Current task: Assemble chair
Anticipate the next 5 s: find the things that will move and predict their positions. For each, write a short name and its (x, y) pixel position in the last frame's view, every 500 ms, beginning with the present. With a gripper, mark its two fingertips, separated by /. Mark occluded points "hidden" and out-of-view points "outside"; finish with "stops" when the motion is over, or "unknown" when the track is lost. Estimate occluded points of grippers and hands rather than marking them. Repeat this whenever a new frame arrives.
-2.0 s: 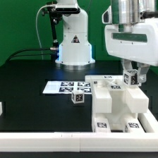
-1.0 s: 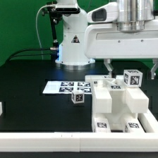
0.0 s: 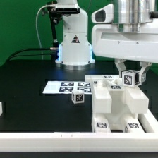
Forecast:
white cube nut with tags: (132, 79) (133, 79) (134, 79) (134, 79) (134, 79) (133, 79) (137, 79) (139, 79) stops
white chair assembly: (118, 105) (118, 105) (119, 105) (119, 105) (119, 105) (119, 105) (122, 105) stops
gripper: (127, 78)/(138, 80) (132, 79)/(136, 82) (128, 78)/(141, 83) (119, 79)/(146, 82) (121, 81)/(147, 82) (129, 81)/(140, 83) (136, 81)/(140, 83) (135, 80)/(144, 84) (131, 74)/(157, 79) (127, 78)/outside (132, 79)/(153, 81)

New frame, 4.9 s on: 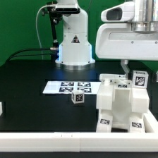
white chair assembly: (122, 104) (124, 104) (124, 103) (123, 104) (123, 104) (123, 104) (123, 104) (124, 104) (125, 104) (126, 104) (127, 105)
gripper: (132, 79)/(154, 81) (135, 80)/(147, 82) (137, 80)/(143, 82) (137, 79)/(141, 82) (131, 77)/(146, 84) (125, 78)/(152, 82) (125, 80)/(154, 82) (131, 81)/(142, 83) (134, 81)/(137, 84) (138, 80)/(136, 83) (138, 80)/(136, 83)

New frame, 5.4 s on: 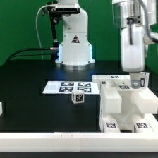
white chair assembly: (127, 106) (127, 106) (127, 106) (127, 106) (127, 106) (125, 106) (126, 105) (123, 104) (121, 103) stops
gripper: (139, 79)/(137, 86) (133, 77)/(151, 84) (125, 79)/(155, 82) (129, 81)/outside (136, 82)/(149, 82) (139, 81)/(149, 84) (142, 82)/(147, 84) (144, 82)/(146, 85) (145, 82)/(145, 85) (141, 78)/(142, 83) (125, 65)/(128, 68)

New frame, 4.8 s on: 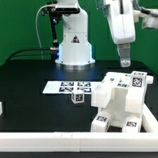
gripper: (124, 63)/(126, 66) (123, 65)/(127, 68) (95, 64)/(114, 63) (72, 69)/(96, 67) (60, 72)/(79, 72) (54, 76)/(69, 78) (57, 77)/(69, 82) (56, 78)/(66, 85) (69, 91)/(76, 101) (75, 94)/(82, 103) (76, 96)/(79, 101)

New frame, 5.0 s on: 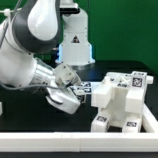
white cube nut with tags: (79, 97) (60, 88) (48, 91) (35, 93) (48, 96) (51, 99) stops
gripper: (76, 96)/(79, 101) (56, 88)/(61, 90) (52, 93)/(58, 95) (28, 93)/(36, 95) (42, 94)/(51, 96) (42, 96)/(59, 99) (41, 94)/(63, 95) (35, 99)/(57, 99) (39, 97)/(60, 97) (39, 98)/(59, 99) (44, 95)/(60, 98)

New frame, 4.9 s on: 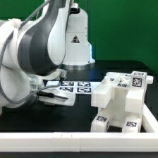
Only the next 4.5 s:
white cube nut with tags: (51, 99) (51, 98) (69, 64) (84, 61) (98, 57) (103, 62) (104, 69) (106, 71) (107, 72) (108, 74)
gripper: (43, 95)/(62, 98) (48, 96)/(56, 97) (66, 67)/(76, 67) (71, 65)/(81, 65) (96, 61)/(108, 60) (100, 66)/(112, 65) (98, 74)/(111, 74) (100, 75)/(112, 75) (103, 77)/(115, 76) (101, 78)/(113, 78)

